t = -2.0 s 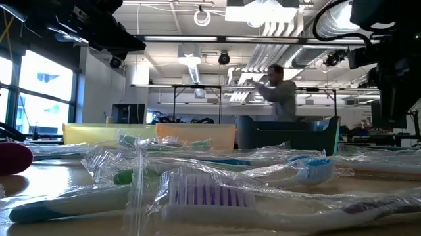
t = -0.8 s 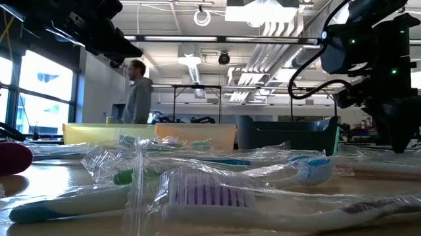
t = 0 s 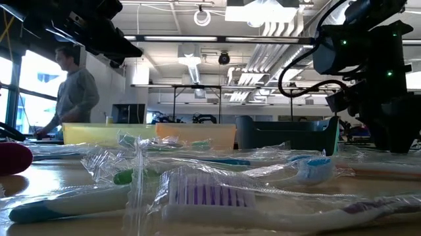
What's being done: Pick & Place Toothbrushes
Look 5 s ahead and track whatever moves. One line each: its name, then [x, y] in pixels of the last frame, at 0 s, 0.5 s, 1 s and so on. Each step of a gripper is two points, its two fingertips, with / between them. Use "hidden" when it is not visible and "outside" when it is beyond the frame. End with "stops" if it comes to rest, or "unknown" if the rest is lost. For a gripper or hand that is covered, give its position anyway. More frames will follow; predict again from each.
blue wrapped toothbrush: [389, 153] [389, 153] [378, 145] [367, 137] [351, 121] [314, 71] [279, 54] [262, 60] [267, 82] [272, 107] [270, 119]
robot's right gripper: [398, 161]/[385, 155] [395, 162]/[382, 157] [381, 161]/[379, 160] [381, 159]/[381, 159] [349, 118]/[349, 118] [305, 66]/[305, 66] [277, 48]/[277, 48] [260, 56]/[260, 56] [260, 83]/[260, 83] [267, 99]/[267, 99] [269, 114]/[269, 114]

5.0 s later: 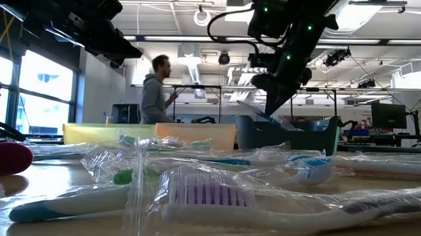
robot's right gripper: [269, 114]/[269, 114] [270, 117]/[270, 117] [270, 119]/[275, 117] [269, 93]/[272, 93] [279, 53]/[280, 53] [301, 27]/[301, 27] [325, 28]/[325, 29] [351, 50]/[351, 50] outside outside outside

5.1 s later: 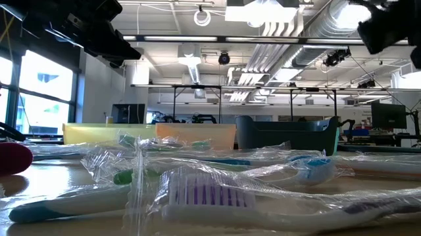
green wrapped toothbrush: [408, 159] [408, 159] [408, 159] [408, 159] [408, 159] [407, 153] [396, 124] [357, 93] [297, 75] [256, 50] [235, 37]
robot's left gripper: [139, 57]/[139, 57] [139, 57]/[139, 57] [139, 57]/[139, 57] [139, 57]/[139, 57] [139, 57]/[139, 57] [139, 57]/[139, 57] [139, 57]/[139, 57] [143, 50]/[143, 50] [155, 35]/[155, 35] [157, 43]/[157, 43] [162, 33]/[162, 33]
robot's right gripper: outside outside outside outside outside outside outside [356, 102]/[357, 104] [291, 85]/[292, 85] [255, 60]/[255, 60] [226, 45]/[227, 46]

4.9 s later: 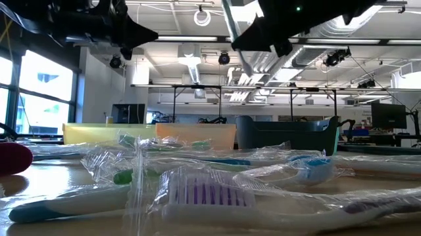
green wrapped toothbrush: [236, 36] [230, 39] [224, 43] [218, 46] stops
robot's left gripper: [159, 36]/[159, 36] [173, 44]/[173, 44] [178, 43]/[176, 37] [182, 30]/[179, 21] [190, 38]/[188, 28] [211, 37]/[210, 27] [222, 39]/[220, 28] [222, 41]/[220, 30] [222, 40]/[220, 31] [221, 39]/[220, 34] [221, 37]/[220, 35]
robot's right gripper: [232, 46]/[233, 47] [214, 52]/[215, 53] [214, 55]/[215, 56] stops

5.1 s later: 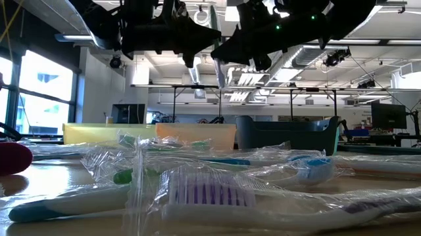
green wrapped toothbrush: [216, 47] [217, 49] [206, 61] [195, 80] [197, 95] [199, 109] hidden hidden hidden hidden hidden
robot's left gripper: [221, 37]/[220, 35] [220, 37]/[220, 36] [209, 52]/[209, 50] [192, 79]/[193, 77] [196, 101]/[197, 100] [201, 113]/[202, 112] [200, 117]/[201, 115] [198, 119]/[202, 114] [204, 112]/[206, 107] [209, 108]/[209, 108] [209, 107]/[209, 107]
robot's right gripper: [212, 55]/[214, 57] [211, 50]/[218, 59] [247, 43]/[252, 55] [252, 35]/[254, 49] [251, 33]/[253, 48] [251, 33]/[254, 48] [251, 34]/[254, 48] [251, 34]/[254, 48] [251, 34]/[254, 48] [251, 34]/[254, 48] [250, 38]/[254, 50]

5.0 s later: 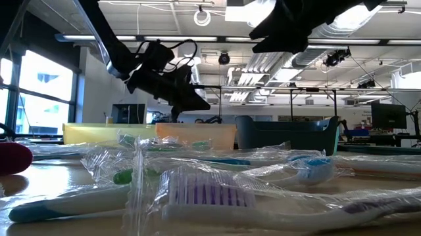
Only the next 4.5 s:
robot's left gripper: [209, 107]/[209, 107] [202, 71]/[202, 71] [169, 53]/[169, 53] [148, 52]/[148, 52] [134, 54]/[134, 54] [125, 50]/[125, 50] [96, 55]/[96, 55] [74, 90]/[74, 90] [66, 112]/[61, 112] [57, 127]/[47, 128]

